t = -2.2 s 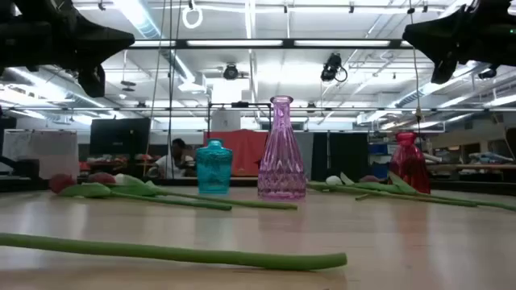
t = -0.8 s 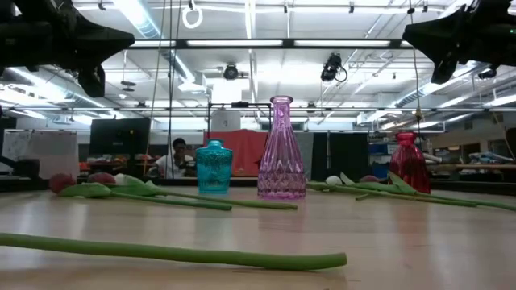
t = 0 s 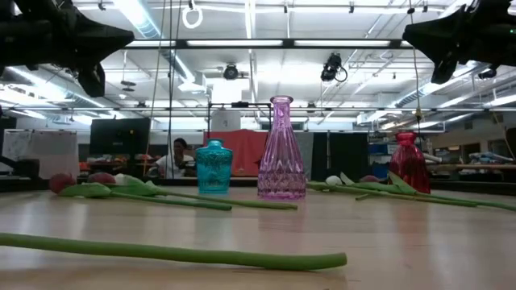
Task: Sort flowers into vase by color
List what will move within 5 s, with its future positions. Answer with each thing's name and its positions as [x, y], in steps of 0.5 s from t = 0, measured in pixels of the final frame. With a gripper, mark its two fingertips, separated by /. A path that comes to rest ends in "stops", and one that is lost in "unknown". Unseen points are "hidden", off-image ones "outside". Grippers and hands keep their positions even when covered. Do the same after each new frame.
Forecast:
dark red tulip: [419, 192] [419, 192] [419, 192] [419, 192] [419, 192] [419, 192] [413, 184] [390, 153] [360, 113] [307, 39] [277, 15]
white tulip: [389, 191] [389, 191] [389, 191] [389, 191] [389, 191] [389, 191] [386, 191] [377, 191] [369, 192] stops
white tulip: [395, 187] [395, 187] [395, 187] [395, 187] [395, 187] [395, 187] [393, 187] [385, 187] [379, 187] stops
robot's left gripper: [132, 36]/[132, 35] [124, 4]/[123, 2] outside outside outside outside [172, 10]/[171, 3] [171, 11]/[169, 3] [171, 30]/[169, 22] [175, 23]/[176, 19] [175, 23]/[176, 18]
robot's right gripper: [404, 31]/[401, 37] [416, 4]/[412, 13] [409, 20]/[407, 28] [368, 39]/[368, 46] [408, 121]/[412, 124] [412, 167]/[425, 166] [417, 195]/[431, 190] [415, 199]/[416, 198] [373, 113]/[373, 113] outside outside

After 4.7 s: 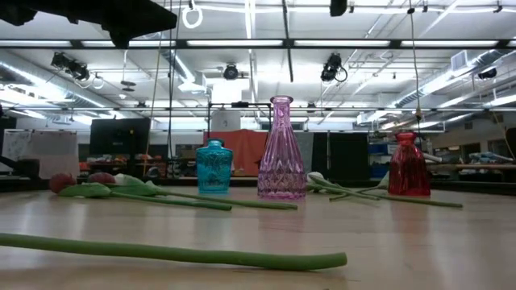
dark red tulip: [285, 10] [272, 18] [280, 39] [293, 75] [293, 79] stops
pink tulip: hidden hidden hidden hidden hidden hidden hidden hidden [506, 188] [475, 152] [400, 89]
robot's left gripper: [175, 24]/[176, 19] [175, 25]/[176, 20] [175, 29]/[176, 24] [175, 28]/[176, 23] [175, 26]/[176, 21] [175, 28]/[176, 23] [175, 33]/[175, 29] stops
robot's right gripper: outside [261, 7]/[262, 7] [271, 31]/[274, 37] [329, 72]/[333, 86] [393, 166]/[401, 168] outside outside outside outside outside [398, 67]/[398, 68]

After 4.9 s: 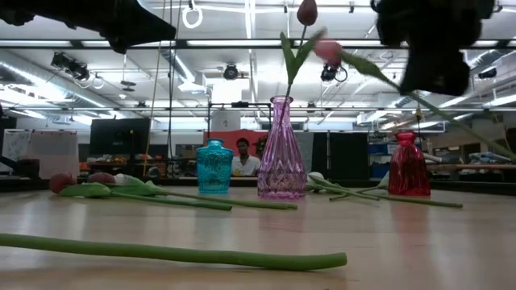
pink tulip: [399, 90] [403, 86] [393, 62] [389, 50] [389, 47] [393, 64] [395, 82] stops
robot's left gripper: [174, 35]/[175, 31] [174, 34]/[175, 30] [174, 34]/[175, 30] [174, 36]/[175, 32] [174, 36]/[175, 32] [174, 36]/[175, 32] [174, 36]/[175, 32] [174, 40]/[175, 36] [174, 44]/[176, 40] stops
robot's right gripper: [404, 87]/[404, 88] [418, 96]/[418, 96] [385, 60]/[385, 60] [386, 58]/[386, 58] [387, 52]/[387, 52] [392, 65]/[392, 65] [421, 70]/[428, 79] [411, 76]/[419, 79] [374, 115]/[381, 115] [332, 149]/[338, 151] [316, 157]/[328, 162]

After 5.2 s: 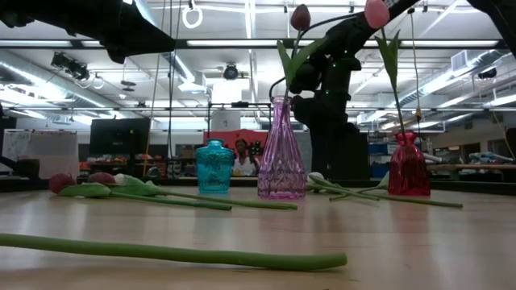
white tulip: [369, 192] [370, 192] [377, 192] [378, 192] [378, 191] [367, 181] [317, 132] [267, 82] [245, 62] [227, 52] [227, 79]
green-stemmed tulip: [324, 188] [324, 188] [329, 188] [333, 189] [335, 191] [338, 192] [341, 192] stops
robot's left gripper: [174, 47]/[175, 44] [174, 48]/[175, 44] [174, 48]/[175, 44] [174, 48]/[175, 44] [174, 48]/[175, 44] [169, 38]/[170, 35] [161, 30]/[162, 26] stops
robot's right gripper: [315, 158]/[328, 164] [338, 185]/[349, 189] [344, 175]/[352, 181] [349, 189]/[356, 192] [347, 192]/[352, 193] [347, 191]/[347, 191] [315, 151]/[316, 151] [261, 69]/[262, 69] [234, 31]/[234, 32] [227, 40]/[227, 40] [226, 64]/[227, 68]

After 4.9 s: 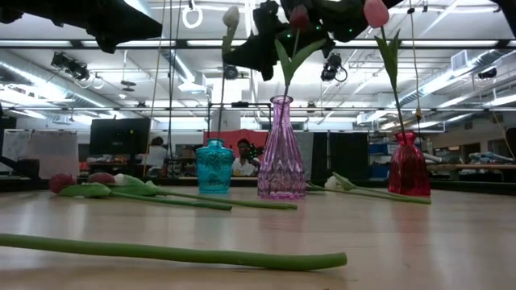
pink tulip: [393, 83] [393, 83] [393, 83] [393, 83] [393, 83] [393, 83] [393, 83] [393, 85] [393, 93] stops
white tulip: [224, 72] [237, 103] stops
white tulip: [369, 188] [369, 188] [369, 188] [369, 188] [369, 188] [369, 188] [369, 189] [360, 181] [315, 138] [272, 85] [256, 62]
robot's right gripper: [223, 58]/[223, 60] [249, 69]/[251, 79] [273, 38]/[276, 47] [321, 40]/[327, 47] [340, 134]/[349, 137] [352, 175]/[362, 176] [352, 188]/[365, 188] [358, 191]/[359, 190] [298, 131]/[298, 131] [263, 76]/[264, 76] [254, 43]/[254, 44]

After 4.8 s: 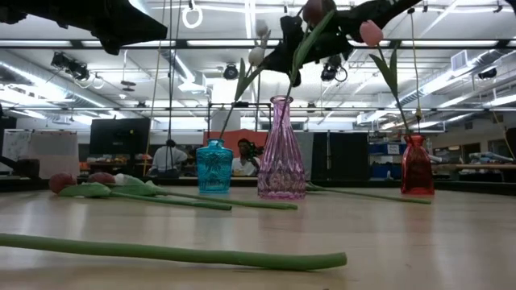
white tulip: [260, 71] [252, 49] [243, 26] [235, 4] [236, 7] [238, 8] [237, 6] [215, 27] [209, 50] [208, 61] [213, 82]
robot's left gripper: [166, 35]/[167, 31] [166, 31]/[167, 26] [168, 19]/[169, 13] [193, 5]/[195, 1] [223, 16]/[229, 9] [239, 8]/[243, 2] outside [217, 19]/[217, 19] [210, 45]/[210, 45] [215, 65]/[215, 65] [222, 92]/[222, 91]
robot's right gripper: [256, 63]/[256, 64] [253, 37]/[253, 38] outside outside outside outside outside outside outside outside [327, 30]/[330, 46]

